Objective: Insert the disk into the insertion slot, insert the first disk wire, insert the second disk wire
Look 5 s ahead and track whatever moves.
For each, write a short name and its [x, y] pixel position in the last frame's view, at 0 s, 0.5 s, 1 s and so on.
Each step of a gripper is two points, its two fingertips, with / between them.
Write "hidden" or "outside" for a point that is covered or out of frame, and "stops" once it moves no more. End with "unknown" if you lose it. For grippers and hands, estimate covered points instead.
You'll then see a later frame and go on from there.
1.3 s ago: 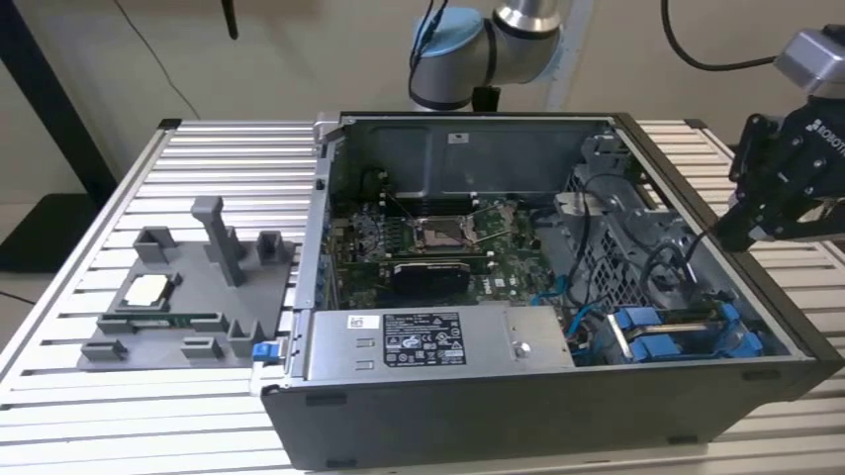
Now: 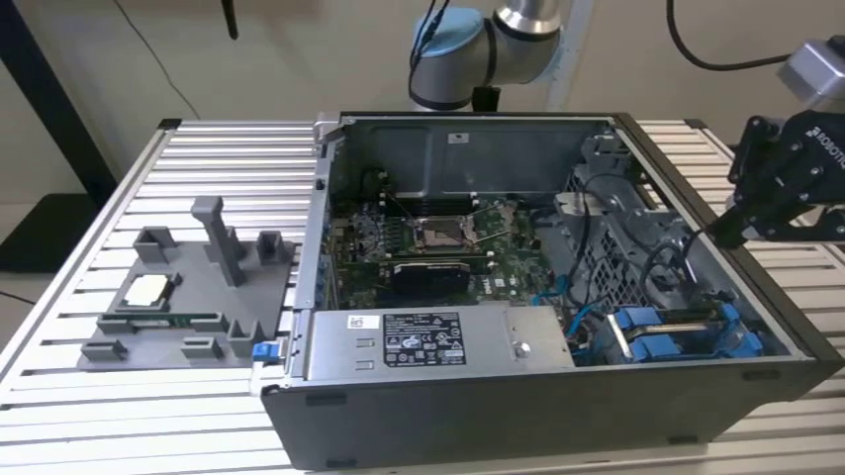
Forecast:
gripper: [717, 235]/[723, 244] [718, 237]/[723, 247] [721, 244]/[728, 253] [722, 245]/[728, 254] [722, 243]/[730, 255] [720, 241]/[731, 257] [725, 236]/[737, 252] [725, 239]/[736, 255] [725, 242]/[737, 257] [729, 247]/[733, 252] [729, 247]/[733, 251]

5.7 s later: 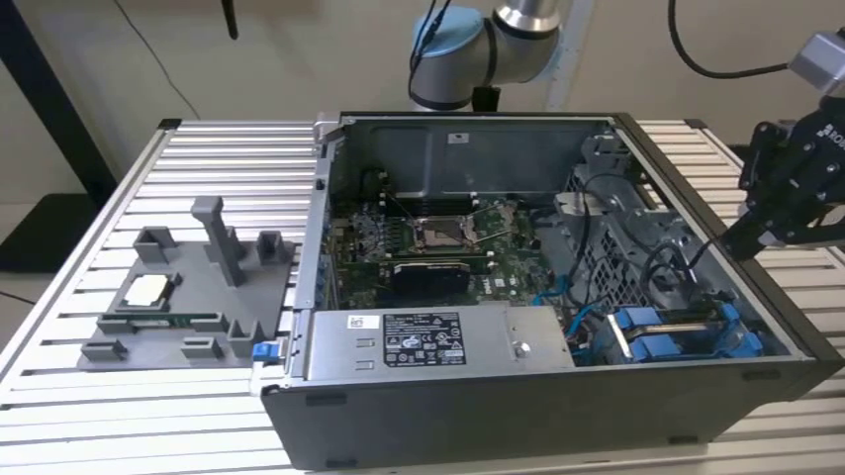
black disk cable: [701, 248] [702, 246] [701, 245] [696, 243] [689, 243] [674, 249] [658, 255] [649, 264] [644, 272] stops
gripper: [731, 243]/[739, 254] [741, 243]/[749, 254] [742, 250]/[746, 255] [743, 251]/[746, 256] [729, 245]/[733, 251] [710, 243]/[714, 248] [688, 242]/[692, 248] [672, 248]/[675, 253] [667, 257]/[670, 262] [665, 262]/[668, 268] [666, 263]/[670, 269]

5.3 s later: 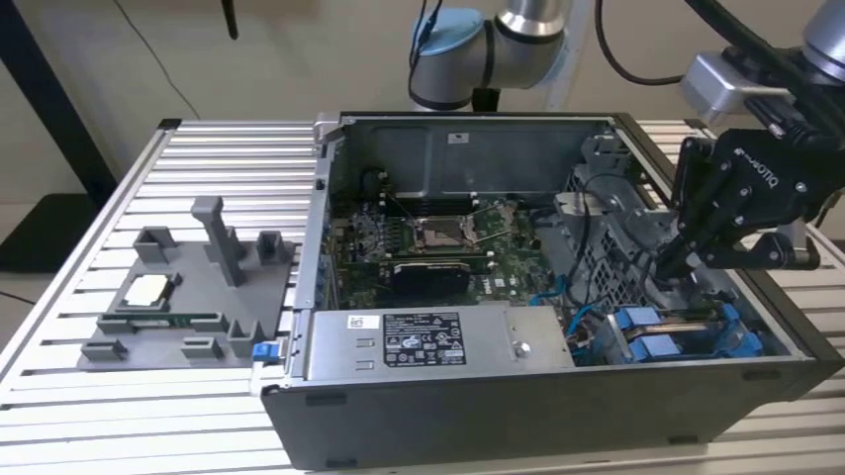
black disk cable: [644, 272] [647, 265] [650, 260] [652, 257] stops
gripper: [668, 265]/[672, 271] [675, 269]/[678, 275] [684, 274]/[688, 280] [691, 277]/[695, 283] [692, 280]/[696, 286] [692, 281]/[695, 287] [689, 287]/[693, 293] [688, 293]/[691, 299] stops

